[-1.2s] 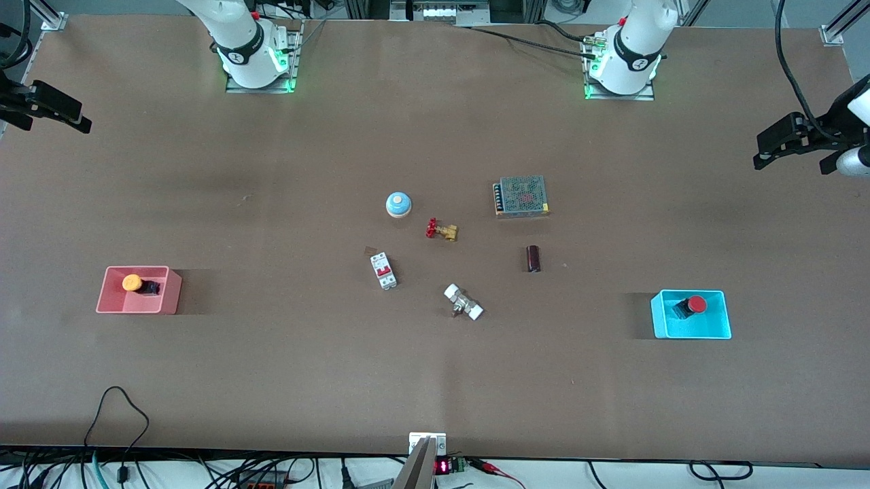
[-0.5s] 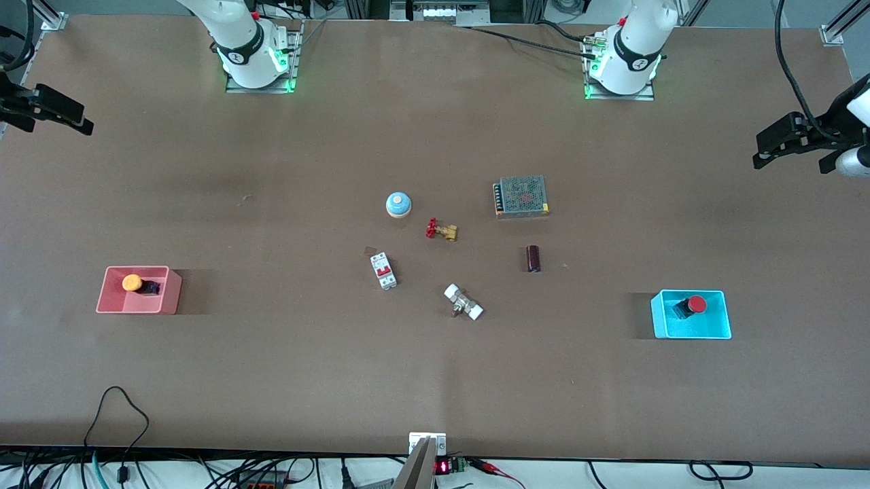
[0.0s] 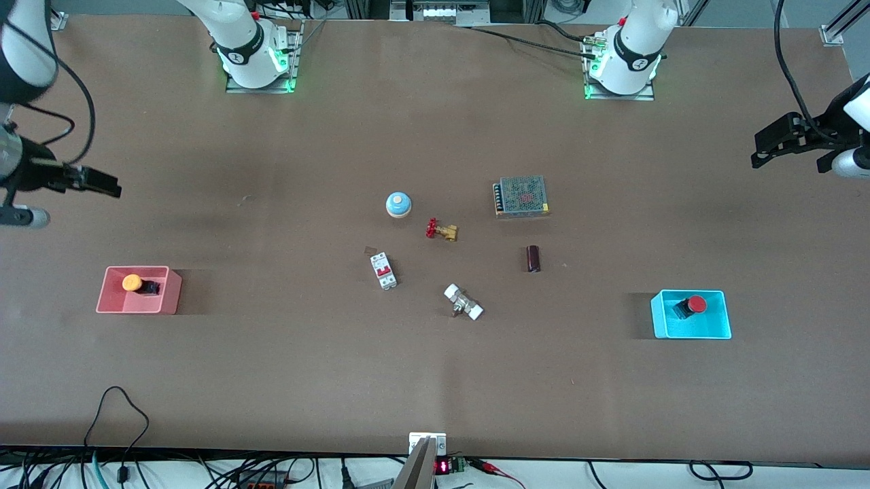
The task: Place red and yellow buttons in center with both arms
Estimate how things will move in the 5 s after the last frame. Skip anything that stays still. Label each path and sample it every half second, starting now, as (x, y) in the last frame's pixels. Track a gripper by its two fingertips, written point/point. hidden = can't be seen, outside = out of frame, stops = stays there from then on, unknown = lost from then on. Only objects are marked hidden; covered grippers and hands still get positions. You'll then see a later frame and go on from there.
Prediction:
yellow push button: (140, 284) (140, 284) (140, 284) (140, 284) (140, 284) (140, 284) (137, 285) (126, 285) (154, 266) (209, 248) (265, 230)
red push button: (691, 307) (691, 307) (691, 307) (691, 307) (691, 307) (691, 307) (691, 307) (691, 307) (666, 301) (629, 292) (593, 283)
robot's left gripper: (753, 164)/(814, 169) (743, 181)/(799, 184) (741, 231)/(792, 232) (710, 281)/(754, 283) (684, 297)/(724, 299) (680, 297)/(717, 298) (682, 300)/(709, 301) (688, 302)/(705, 302) (698, 313)/(716, 314) (644, 285)/(663, 285) (584, 275)/(601, 273)
robot's right gripper: (66, 189)/(116, 194) (49, 252)/(97, 255) (86, 281)/(129, 281) (106, 286)/(147, 286) (114, 284)/(152, 283) (123, 285)/(156, 284) (132, 287)/(149, 286) (119, 286)/(137, 285) (115, 269)/(134, 267) (207, 253)/(225, 249) (263, 234)/(279, 234)

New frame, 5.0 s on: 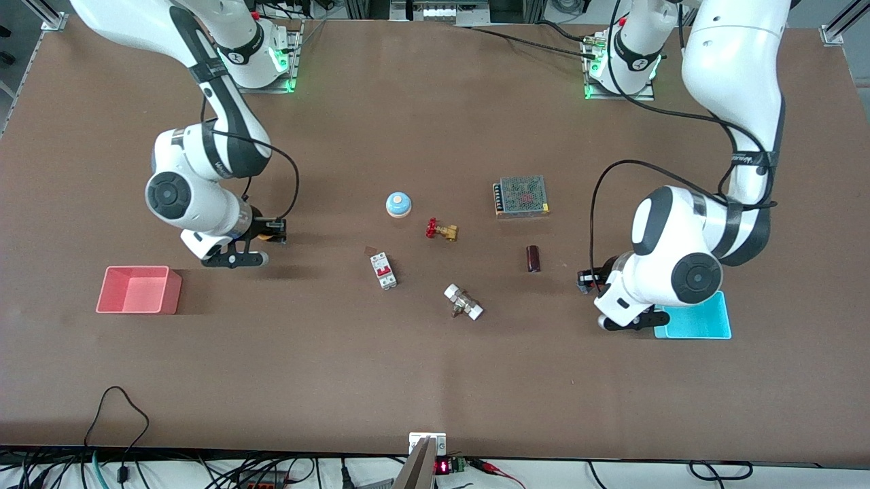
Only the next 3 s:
yellow push button: (266, 230) (278, 220) (286, 217) stops
robot's left gripper: (583, 275)/(600, 274) (572, 277)/(588, 276) (566, 279)/(596, 275) (583, 284)/(623, 279) (650, 271)/(696, 265) (705, 239)/(757, 244) (757, 208)/(815, 212)
robot's right gripper: (264, 234)/(280, 233) (273, 225)/(288, 225) (281, 221)/(296, 220) (281, 221)/(301, 220) (251, 232)/(290, 232) (137, 228)/(184, 237) (20, 200)/(75, 205)

